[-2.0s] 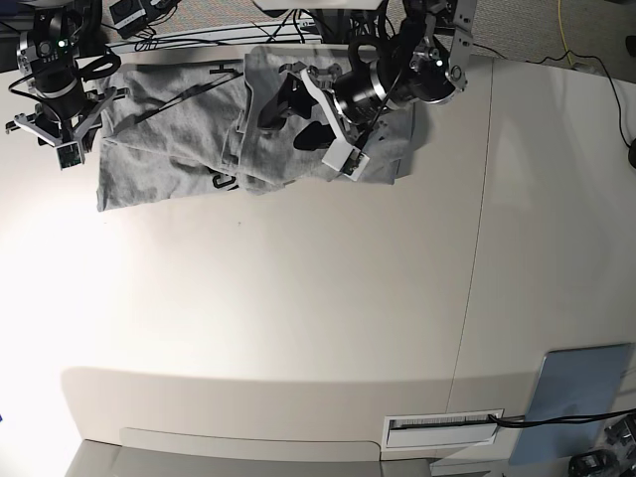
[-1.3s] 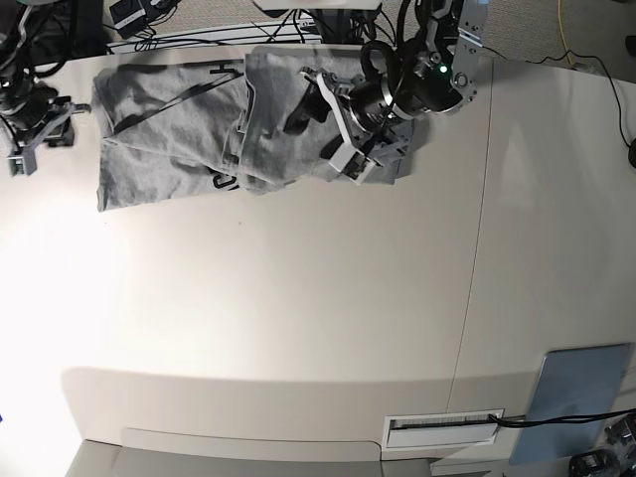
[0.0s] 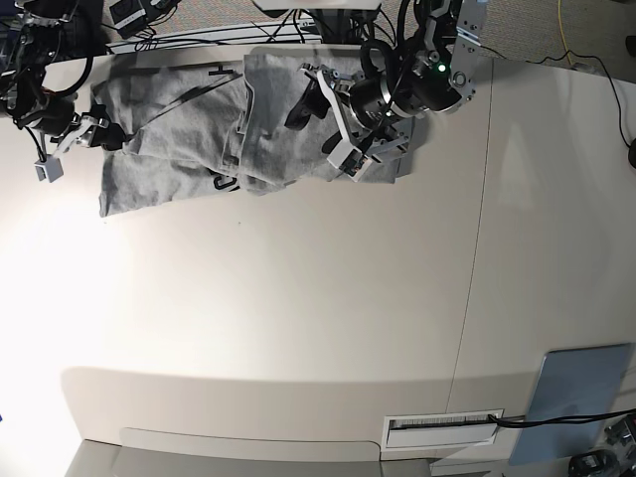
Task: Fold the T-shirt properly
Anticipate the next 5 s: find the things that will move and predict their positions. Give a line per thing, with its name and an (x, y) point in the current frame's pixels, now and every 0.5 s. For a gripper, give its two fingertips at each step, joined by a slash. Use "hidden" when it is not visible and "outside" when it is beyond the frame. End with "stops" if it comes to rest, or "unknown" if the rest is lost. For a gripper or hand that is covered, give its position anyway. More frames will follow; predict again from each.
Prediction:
gray T-shirt with black lettering: (251, 127) (251, 127) (231, 129) (211, 130) (205, 136) (214, 140) (241, 139) (260, 139) stops
robot's left gripper: (322, 151)/(290, 128) (324, 151)/(292, 129) (323, 150)/(293, 130) (335, 147)/(305, 126) (345, 146)/(317, 128) (337, 153)/(309, 135) (337, 152)/(310, 135) (344, 155)/(316, 137) (366, 163)/(337, 145) (328, 118)/(301, 96) (311, 106)/(286, 87)
robot's right gripper: (127, 134)/(109, 133) (111, 153)/(94, 151) (150, 143)/(134, 143) (125, 148)/(121, 148) (103, 165)/(99, 165) (223, 172)/(217, 174) (302, 155)/(297, 158) (344, 158)/(322, 173) (250, 211)/(225, 220) (77, 202)/(53, 201) (75, 198)/(51, 197)

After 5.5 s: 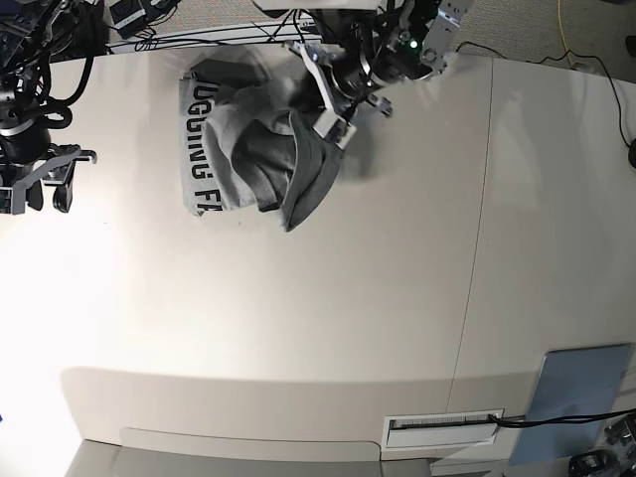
gray T-shirt with black lettering: (259, 138) (276, 140) (282, 141) (282, 141) (282, 141) (286, 144) (305, 156) (305, 156) (305, 156) (305, 156) (311, 160)
robot's left gripper: (297, 111)/(294, 109) (363, 118)/(361, 117) (404, 128)/(376, 112) (370, 220)/(344, 212) (361, 226)/(338, 222) (335, 218)/(333, 218) (392, 222)/(391, 222) (389, 229)/(385, 227) (356, 129)/(355, 129) (323, 88)/(322, 87) (376, 133)/(376, 132)
robot's right gripper: (75, 198)/(51, 197) (75, 198)/(51, 197) (75, 198)/(51, 197) (75, 196)/(52, 195) (73, 194)/(49, 193) (73, 194)/(49, 194) (73, 195)/(48, 194) (77, 197)/(69, 197) (165, 244)/(165, 244) (210, 249)/(210, 249) (206, 212)/(206, 213)

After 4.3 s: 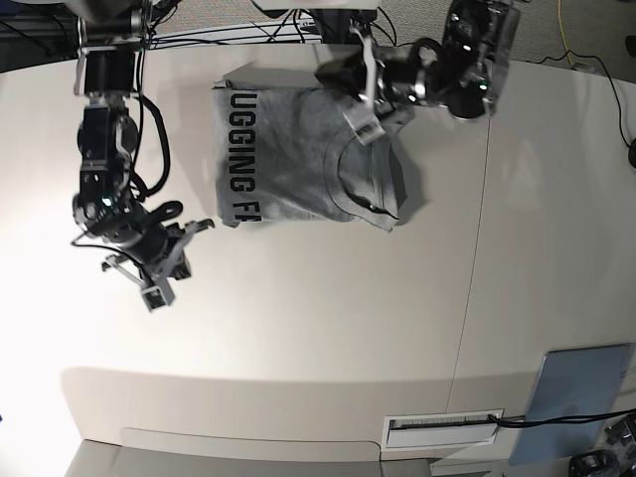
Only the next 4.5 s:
gray T-shirt with black lettering: (305, 156) (305, 157) (319, 165) (322, 166) (325, 166) stops
robot's left gripper: (318, 77)/(317, 76) (349, 103)/(348, 103) (410, 168)/(409, 167) (409, 205)/(408, 205) (388, 245)/(387, 245) (435, 234)/(434, 233) (481, 166)/(480, 165) (491, 38)/(490, 37) outside outside
robot's right gripper: (192, 264)/(192, 264) (208, 230)/(207, 230) (220, 176)/(220, 176) (251, 131)/(250, 132) (258, 136)/(258, 136) (222, 159)/(221, 159) (119, 123)/(118, 123) (106, 8)/(105, 8) outside outside

